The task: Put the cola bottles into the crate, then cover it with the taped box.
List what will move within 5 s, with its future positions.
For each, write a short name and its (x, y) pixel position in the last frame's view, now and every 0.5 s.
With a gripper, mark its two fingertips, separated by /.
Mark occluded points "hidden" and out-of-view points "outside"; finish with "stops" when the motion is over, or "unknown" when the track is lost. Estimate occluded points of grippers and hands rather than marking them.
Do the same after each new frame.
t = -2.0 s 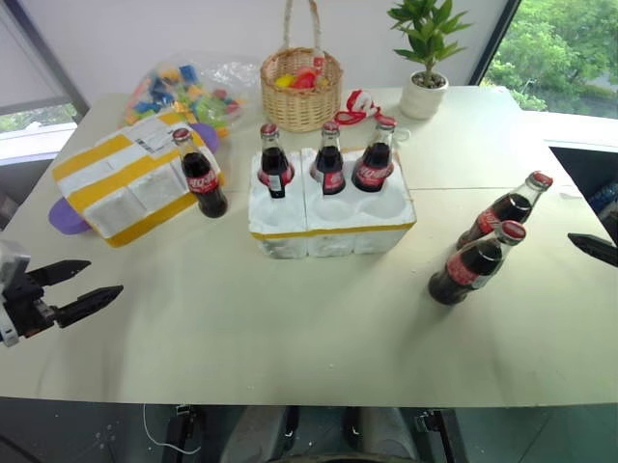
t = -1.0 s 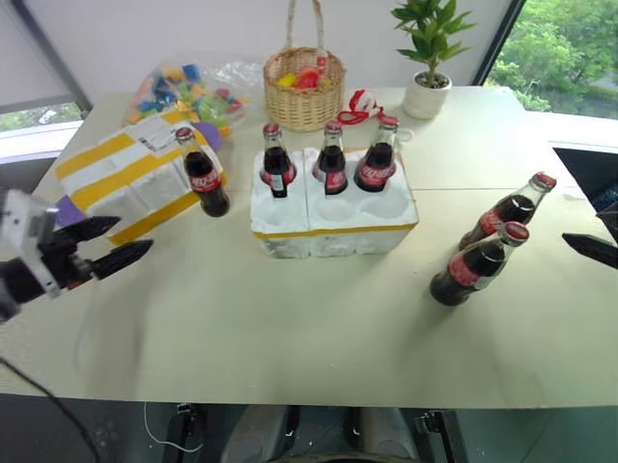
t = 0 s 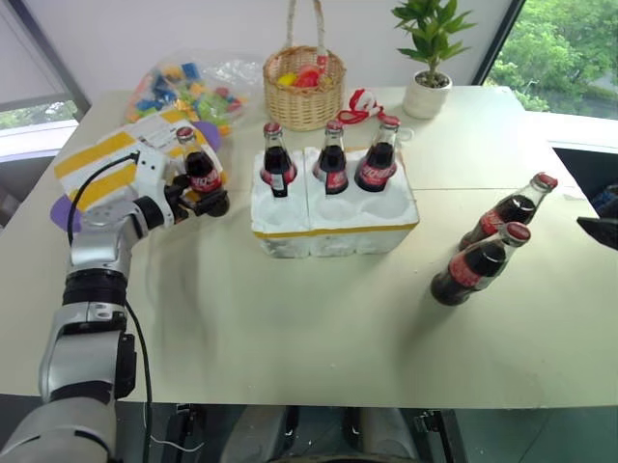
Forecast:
glass cola bottle: (203, 176) (203, 176) (203, 175) (206, 120) (255, 158) (285, 183) (278, 200) stops
left gripper: (227, 193)/(197, 176) (229, 196)/(202, 176) (228, 192)/(207, 178) (242, 162)/(221, 140) (276, 197)/(263, 171) (298, 218)/(287, 185) (284, 201)/(276, 166) (241, 228)/(246, 181) (262, 254)/(264, 205) (265, 246)/(264, 198) (269, 244)/(267, 197)
right gripper: (576, 220)/(614, 195) (547, 207)/(580, 165) (519, 202)/(536, 152) (508, 204)/(520, 152) (503, 204)/(520, 156) (499, 204)/(519, 158) (514, 198)/(544, 158) (542, 265)/(575, 236) (476, 298)/(519, 290) (453, 272)/(494, 265) (443, 258)/(480, 255)

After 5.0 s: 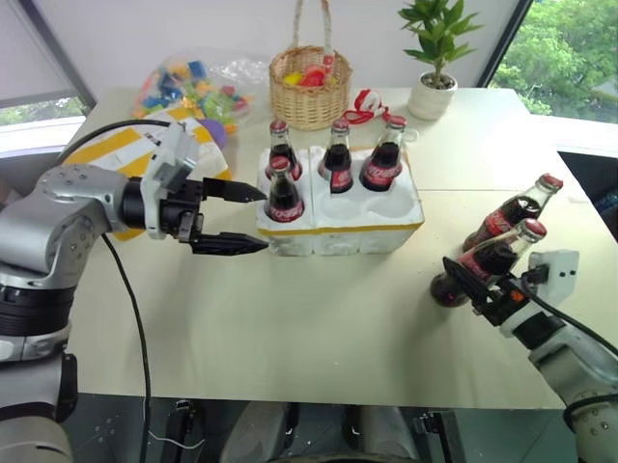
glass cola bottle: (482, 266) (434, 167) (355, 165) (346, 182) (337, 195) stops
glass cola bottle: (503, 217) (503, 217) (503, 217) (503, 217) (503, 217) (503, 217) (493, 203) (469, 169) (445, 135) (398, 151) (386, 167)
left gripper: (269, 244)/(267, 197) (270, 241)/(265, 196) (272, 234)/(263, 190) (277, 230)/(267, 183) (284, 227)/(273, 178) (291, 227)/(282, 179) (292, 227)/(284, 179) (287, 227)/(278, 179) (282, 226)/(273, 179) stops
right gripper: (443, 258)/(480, 255) (374, 184)/(402, 158) (325, 180)/(348, 162) (338, 204)/(368, 184) (366, 233)/(404, 217) (445, 235)/(484, 229) (466, 219)/(503, 214) (430, 179)/(463, 170) (394, 139)/(423, 126) (354, 158)/(380, 141) (346, 176)/(370, 159)

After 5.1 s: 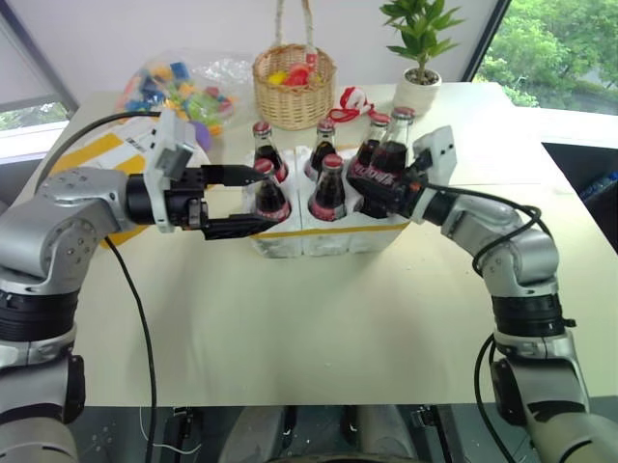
glass cola bottle: (385, 170) (381, 184) (381, 194) (385, 194) (385, 194) (385, 194) (385, 194) (385, 194) (385, 194) hidden hidden
white foam box with yellow tape: (140, 176) (140, 176) (140, 176) (140, 176) (141, 175) (149, 171) (149, 157) (249, 34) (330, 102) (336, 134) (333, 163)
left gripper: (279, 222)/(268, 176) (254, 220)/(237, 178) (199, 228)/(171, 191) (81, 256)/(42, 228) (104, 229)/(81, 202) (118, 219)/(100, 202) (99, 191)/(85, 174) (154, 64)/(144, 41) (222, 102)/(212, 82) (232, 142)/(224, 108) (229, 183)/(223, 139)
right gripper: (347, 178)/(370, 162) (389, 197)/(413, 170) (434, 212)/(455, 175) (447, 210)/(467, 171) (460, 198)/(486, 159) (479, 186)/(510, 149) (495, 212)/(524, 176) (513, 207)/(545, 174) (511, 209)/(544, 178) (505, 208)/(539, 177) (501, 205)/(536, 176)

